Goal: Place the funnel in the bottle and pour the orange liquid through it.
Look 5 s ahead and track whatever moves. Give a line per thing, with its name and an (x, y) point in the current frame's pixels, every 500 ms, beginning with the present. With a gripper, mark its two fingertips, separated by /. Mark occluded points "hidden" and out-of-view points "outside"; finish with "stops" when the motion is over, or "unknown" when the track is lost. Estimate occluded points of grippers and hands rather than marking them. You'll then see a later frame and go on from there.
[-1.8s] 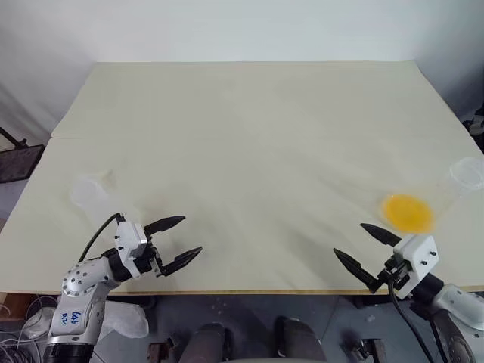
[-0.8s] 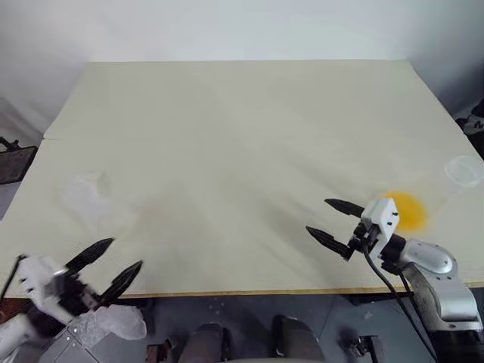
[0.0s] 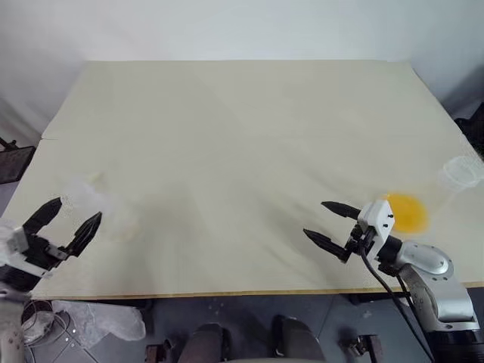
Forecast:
small translucent plastic flask: (101, 211) (96, 216) (157, 180) (249, 184) (297, 196) (308, 202) (309, 205) (308, 205) stops
clear funnel: (88, 185) (85, 186) (93, 183) (93, 183) (98, 178) (100, 177) (99, 177) (96, 179) (94, 180) stops
large clear conical flask: (425, 196) (421, 194) (429, 197) (427, 196) (435, 200) (437, 200) (436, 200) (433, 199) (430, 198) stops
left gripper: (60, 197)/(102, 212) (70, 193)/(107, 199) (146, 158)/(173, 174) (252, 155)/(265, 183) (314, 167)/(320, 196) (333, 174)/(334, 208) (322, 165)/(323, 201) (282, 134)/(286, 171) (204, 151)/(217, 179) (101, 199)/(128, 213) (60, 194)/(94, 202)
right gripper: (321, 203)/(302, 229) (329, 206)/(308, 231) (343, 204)/(320, 230) (363, 206)/(337, 234) (374, 217)/(344, 243) (379, 219)/(347, 245) (378, 217)/(347, 243) (372, 212)/(343, 241) (348, 213)/(326, 247) (313, 218)/(300, 257) (310, 214)/(298, 253)

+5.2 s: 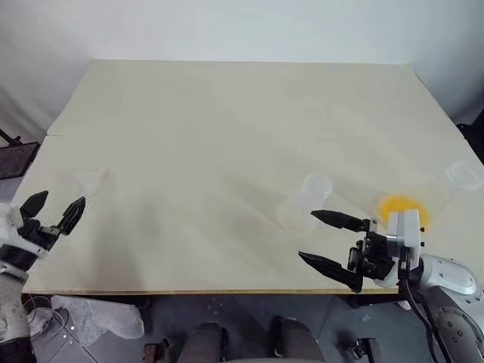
clear funnel: (92, 181) (87, 183) (91, 181) (92, 180) (94, 179) (130, 157) (218, 139) (296, 134) (305, 147) (314, 161) (323, 171)
left gripper: (48, 191)/(85, 197) (70, 172)/(103, 178) (46, 178)/(81, 177) (58, 179)/(81, 178) (80, 175)/(88, 177) (128, 155)/(130, 157) (214, 141)/(215, 145) (288, 135)/(288, 140) (297, 148)/(296, 153) (306, 161)/(304, 165) (318, 163)/(310, 177)
right gripper: (310, 213)/(298, 252) (316, 212)/(301, 249) (316, 206)/(301, 246) (317, 205)/(302, 243) (319, 205)/(303, 242) (325, 202)/(308, 240) (342, 204)/(319, 239) (358, 206)/(331, 238) (363, 208)/(334, 239) (369, 210)/(336, 239) (371, 210)/(338, 239)

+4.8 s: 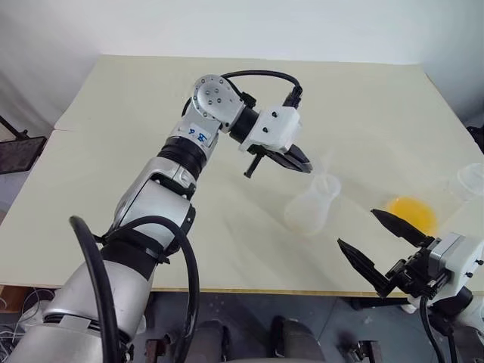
clear funnel: (320, 169) (328, 176) (333, 179) (333, 179) (329, 178) stops
large clear conical flask: (436, 201) (436, 201) (436, 201) (436, 201) (432, 199) (428, 197) (428, 197) (428, 197) (429, 197) (419, 174) (400, 158)
left gripper: (312, 168)/(311, 172) (329, 155)/(309, 184) (337, 128)/(312, 174) (278, 152)/(268, 190) (250, 178)/(249, 212) (245, 188)/(249, 223) (243, 188)/(250, 223) (242, 188)/(250, 223) (242, 185)/(250, 220) (245, 182)/(249, 217) (250, 179)/(251, 215)
right gripper: (371, 210)/(337, 239) (372, 211)/(338, 239) (378, 212)/(344, 240) (433, 220)/(385, 237) (470, 215)/(423, 222) (482, 198)/(445, 202) (482, 179)/(443, 183) (482, 167)/(436, 172) (482, 162)/(437, 166) (460, 136)/(415, 144) (411, 117)/(372, 139)

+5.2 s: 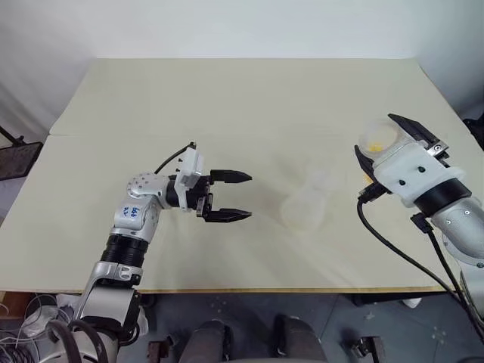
large clear conical flask: (392, 157) (398, 138) (403, 116) (397, 118) (397, 116) (398, 113) (398, 112) (399, 109) stops
right gripper: (388, 114)/(355, 145) (368, 113)/(346, 150) (357, 108)/(344, 149) (347, 118)/(340, 157) (343, 122)/(339, 159) (341, 124)/(340, 159) (339, 126)/(340, 160) stops

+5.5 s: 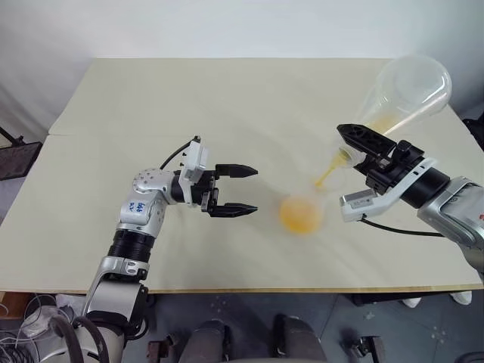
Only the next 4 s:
large clear conical flask: (399, 105) (398, 103) (396, 100) (395, 101) (396, 101) (400, 130) (404, 149) (402, 165) (401, 178)
left gripper: (259, 172)/(258, 209) (259, 172)/(258, 209) (259, 172)/(258, 209) (259, 172)/(258, 209) (259, 170)/(259, 206) (257, 169)/(256, 205) (252, 169)/(252, 204) (247, 169)/(248, 203) (243, 169)/(245, 203)
right gripper: (337, 127)/(342, 159) (335, 126)/(342, 158) (334, 125)/(341, 157) (332, 127)/(340, 158) (337, 120)/(341, 155) (404, 85)/(365, 117) (438, 94)/(394, 114) (452, 108)/(408, 120) (468, 111)/(417, 119)

